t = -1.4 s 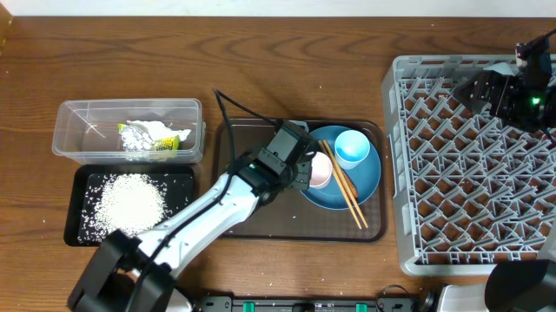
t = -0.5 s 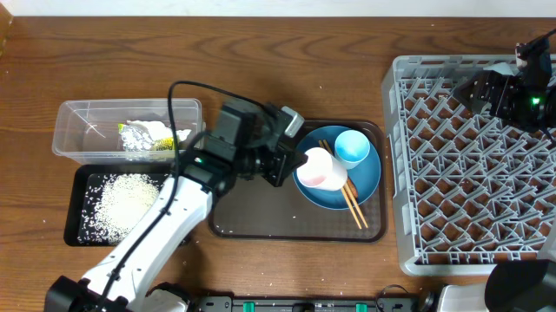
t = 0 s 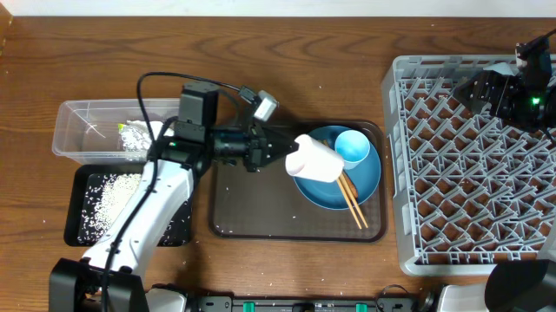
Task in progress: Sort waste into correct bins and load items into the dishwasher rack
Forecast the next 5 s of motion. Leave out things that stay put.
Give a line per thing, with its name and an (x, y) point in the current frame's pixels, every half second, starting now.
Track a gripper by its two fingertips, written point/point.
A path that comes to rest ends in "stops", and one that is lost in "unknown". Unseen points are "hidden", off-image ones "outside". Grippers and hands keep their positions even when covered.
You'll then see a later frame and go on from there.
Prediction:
pink cup: (314, 159) (311, 159) (309, 158) (307, 158) (308, 159) (307, 159) (307, 159) (313, 149) (328, 140) (384, 127) (439, 114)
robot's left gripper: (297, 144)/(298, 145) (290, 142)/(290, 143) (290, 143)/(290, 143) (290, 143)/(291, 143) (292, 144)/(292, 145) (292, 145)/(293, 146) (292, 145)/(292, 145) (291, 145)/(292, 146) (284, 141)/(289, 146) (282, 140)/(288, 145) (272, 136)/(281, 142)
robot's right gripper: (455, 93)/(492, 108) (448, 108)/(482, 129) (396, 129)/(430, 144) (332, 161)/(355, 159) (329, 179)/(333, 161) (319, 181)/(318, 165) (319, 178)/(318, 163) (328, 159)/(328, 145) (340, 151)/(346, 143) (407, 116)/(429, 118) (437, 123)/(464, 127)

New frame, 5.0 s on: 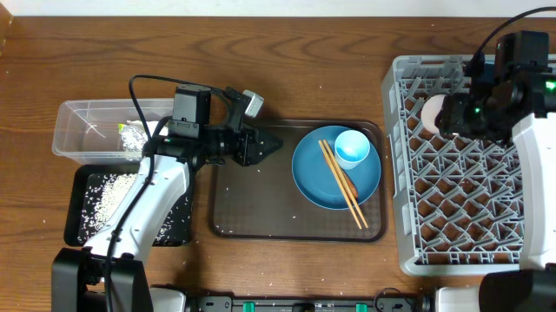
pink cup: (439, 114) (432, 127) (426, 140) (420, 149) stops
light blue cup: (352, 149) (352, 149) (352, 149) (352, 149) (352, 149) (352, 149) (350, 150) (349, 151) (344, 148) (340, 144) (335, 140)
robot's left gripper: (272, 136)/(281, 142) (269, 135)/(278, 140) (268, 135)/(278, 140) (272, 135)/(282, 140) (310, 149)/(323, 157) (325, 136)/(347, 148) (323, 136)/(345, 145) (320, 144)/(340, 151) (327, 147)/(334, 149) (330, 147)/(331, 148) (319, 135)/(320, 135)
robot's right gripper: (437, 123)/(464, 127) (429, 138)/(455, 142) (421, 145)/(452, 150) (417, 144)/(461, 151) stops

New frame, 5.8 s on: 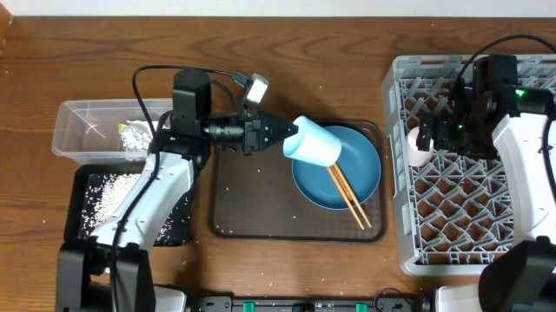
light blue cup: (312, 142) (312, 145) (312, 145) (311, 146) (307, 147) (311, 143) (327, 126) (322, 130) (319, 129) (321, 121) (354, 102)
robot's right gripper: (417, 142)/(462, 149) (415, 140)/(459, 149) (377, 143)/(399, 152) (324, 159)/(336, 146) (312, 171)/(319, 155) (316, 166)/(322, 152) (330, 146)/(338, 136) (326, 150)/(335, 139) (322, 154)/(330, 144) (325, 136)/(334, 125) (361, 113)/(375, 107)

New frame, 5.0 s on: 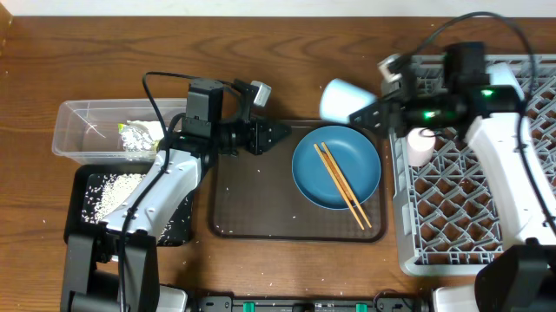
light blue cup: (347, 102) (452, 97) (478, 105) (475, 118) (471, 125) stops
robot's left gripper: (287, 127)/(290, 128) (283, 124)/(286, 125) (283, 124)/(286, 125) (283, 124)/(286, 125) (281, 123)/(287, 126) (281, 123)/(287, 126) (281, 123)/(287, 126) (271, 122)/(281, 124) (262, 120)/(280, 122) stops
robot's right gripper: (356, 115)/(368, 109) (455, 109)/(484, 115) (485, 114)/(515, 123) (472, 121)/(500, 129) (456, 126)/(498, 138) (463, 113)/(511, 128) (430, 119)/(470, 136) (352, 151)/(385, 150) (322, 176)/(356, 161) (338, 179)/(350, 173) (347, 202)/(357, 197)

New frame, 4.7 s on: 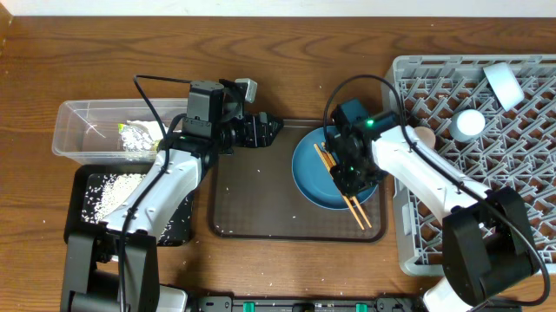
wooden chopstick: (347, 185) (349, 185) (349, 185) (350, 185) (353, 184) (354, 183) (354, 183) (354, 183) (354, 183) (354, 182) (354, 174)
robot's right gripper: (342, 192)/(354, 186) (346, 202)/(358, 196) (337, 190)/(360, 179) (342, 187)/(360, 178) (346, 192)/(359, 186) (339, 182)/(359, 171) (344, 182)/(357, 174) (348, 178)/(358, 172) (349, 179)/(358, 174) (356, 188)/(358, 187) (356, 180)/(356, 180)

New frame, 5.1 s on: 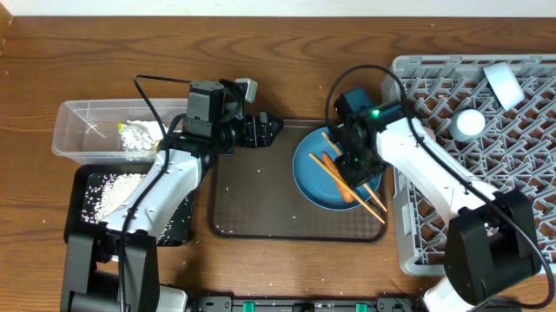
wooden chopstick: (354, 172) (414, 165) (445, 171) (477, 177) (477, 160) (475, 154) (463, 155) (449, 171) (440, 182) stops
robot's left gripper: (260, 120)/(282, 122) (260, 120)/(282, 122) (260, 120)/(282, 122) (260, 120)/(282, 123) (259, 120)/(282, 123) (249, 119)/(273, 120) stops
robot's right gripper: (356, 178)/(357, 177) (411, 166)/(412, 166) (482, 179)/(482, 179) (472, 184)/(473, 184) (475, 166)/(475, 166) (473, 163)/(473, 163) (458, 164)/(460, 164) (445, 159)/(464, 160) (401, 133)/(425, 134) (345, 162)/(362, 154) (343, 181)/(358, 171)

